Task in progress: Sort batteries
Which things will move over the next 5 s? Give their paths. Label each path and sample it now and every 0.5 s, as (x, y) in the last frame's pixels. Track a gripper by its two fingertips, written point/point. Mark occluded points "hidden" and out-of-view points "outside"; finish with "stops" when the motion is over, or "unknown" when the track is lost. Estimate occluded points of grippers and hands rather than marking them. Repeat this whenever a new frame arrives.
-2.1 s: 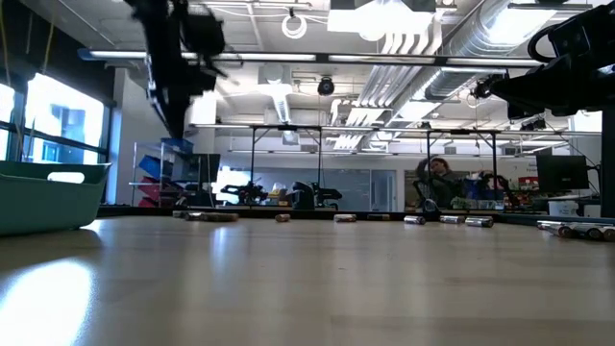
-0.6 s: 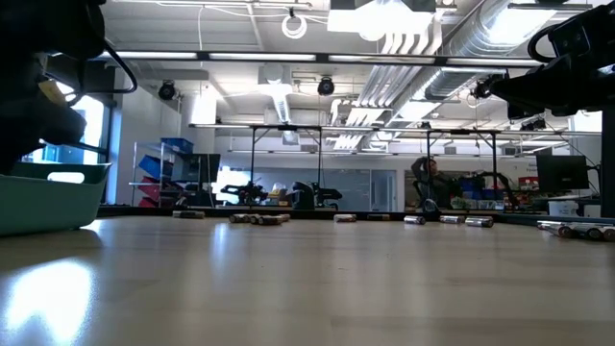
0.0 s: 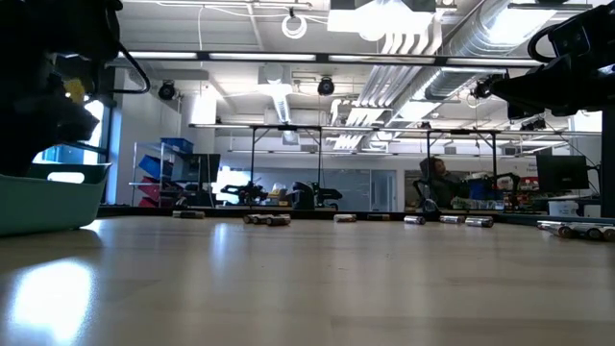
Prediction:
black and copper battery: (256, 219) (256, 219) (257, 219) (257, 219) (246, 198) (231, 171) (216, 144) (104, 100) (16, 170) hidden hidden
robot's left gripper: outside (144, 84)/(150, 77) (240, 142)/(247, 140) (239, 211)/(252, 209) (243, 217)/(256, 216) (235, 225)/(239, 225) (217, 146)/(219, 145) (98, 104)/(101, 103) outside/(1, 171) outside outside

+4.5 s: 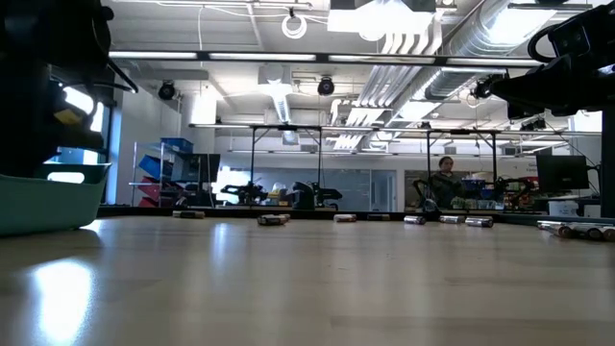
black and copper battery: (184, 214) (184, 214) (184, 214) (184, 214) (184, 214) (184, 214) (184, 214) (184, 214) (184, 182) (186, 129) (137, 97)
robot's left gripper: outside outside outside/(28, 186) (187, 86)/(202, 72) (225, 136)/(235, 135) (199, 167)/(201, 172) (187, 191)/(185, 195) (181, 213)/(176, 217) (174, 208)/(173, 209) (184, 133)/(185, 134) (143, 95)/(145, 95)

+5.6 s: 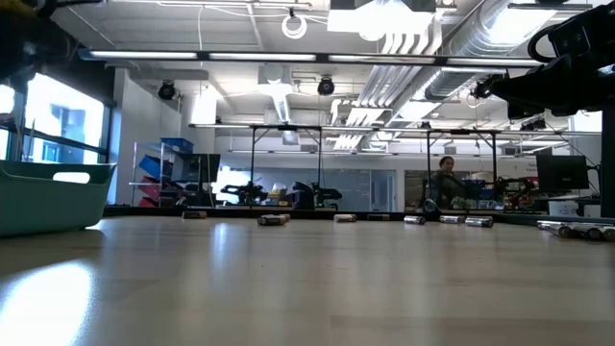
black and copper battery: (3, 119) (8, 161) hidden hidden hidden hidden hidden hidden hidden hidden hidden
robot's left gripper: outside outside outside outside outside (5, 162)/(23, 166) (257, 78)/(265, 71) (331, 160)/(341, 159) (348, 191)/(361, 191) (328, 200)/(338, 199) (352, 143)/(358, 141)

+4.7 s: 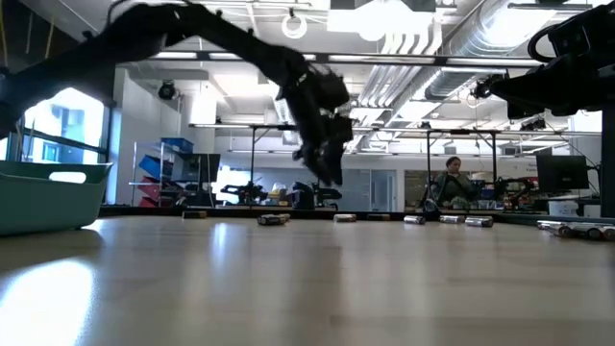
shiny copper-tipped battery: (345, 218) (345, 218) (345, 218) (345, 218) (345, 218) (345, 218) (364, 218) (382, 218) (385, 218) (385, 218) (348, 164)
robot's left gripper: (329, 183)/(338, 183) (347, 118)/(352, 116) (292, 101)/(296, 99) (238, 59)/(244, 55) (233, 73)/(238, 69) (232, 79)/(237, 75) (232, 80)/(236, 77) (232, 80)/(236, 77) (232, 80)/(236, 77) (232, 81)/(236, 77) (236, 93)/(240, 90)
robot's right gripper: (492, 90)/(491, 90) (492, 90)/(492, 90) (491, 37)/(491, 37) (432, 78)/(432, 78) (359, 150)/(361, 153) (337, 196)/(335, 196) (350, 226)/(349, 225) (358, 194)/(360, 195) (382, 217)/(388, 218) (382, 222)/(382, 222) (327, 175)/(327, 176)

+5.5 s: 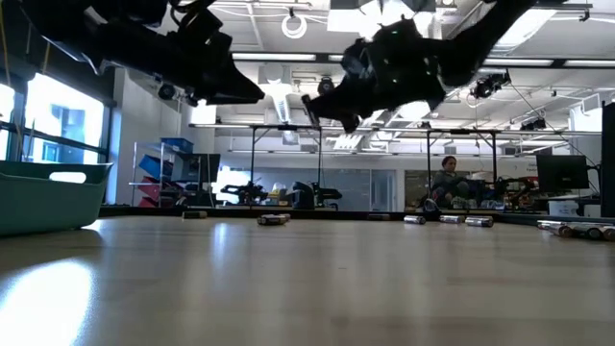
shiny copper-tipped battery: (310, 110) (308, 95) (291, 80) (282, 83) (277, 87) (275, 86) (275, 87) (275, 89) (275, 98) (269, 110) (263, 123)
robot's left gripper: (259, 99)/(264, 95) (259, 107)/(263, 99) (268, 122)/(271, 114) (272, 119)/(273, 106) (282, 104)/(282, 90) (282, 101)/(282, 91) (282, 99)/(282, 95) (282, 98)/(282, 95) (281, 110)/(281, 109) (280, 117)/(280, 115) (266, 134)/(267, 133)
robot's right gripper: (307, 105)/(307, 106) (312, 86)/(311, 87) (284, 69)/(284, 71) (281, 84)/(281, 85) (272, 83)/(272, 85) (272, 84)/(272, 85) (272, 85)/(272, 87) (272, 86)/(272, 87) (273, 96)/(274, 103) (282, 96)/(281, 103) (293, 84)/(292, 100)

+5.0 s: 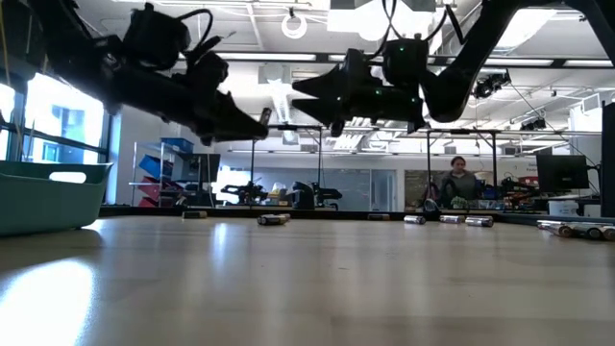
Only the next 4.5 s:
shiny copper-tipped battery: (263, 123) (168, 101) (35, 93) hidden hidden hidden hidden hidden hidden hidden
robot's left gripper: (266, 134)/(267, 133) (175, 85)/(177, 83) (10, 99)/(17, 99) outside/(2, 167) outside outside (103, 147)/(119, 144) (123, 138)/(137, 135) stops
robot's right gripper: (293, 84)/(292, 100) (286, 101)/(287, 112) (285, 97)/(286, 106) (282, 94)/(283, 104) (282, 93)/(282, 104) (296, 112)/(299, 122) (385, 187)/(398, 189) (407, 212)/(422, 210) (407, 223)/(421, 220) (409, 226)/(410, 225)

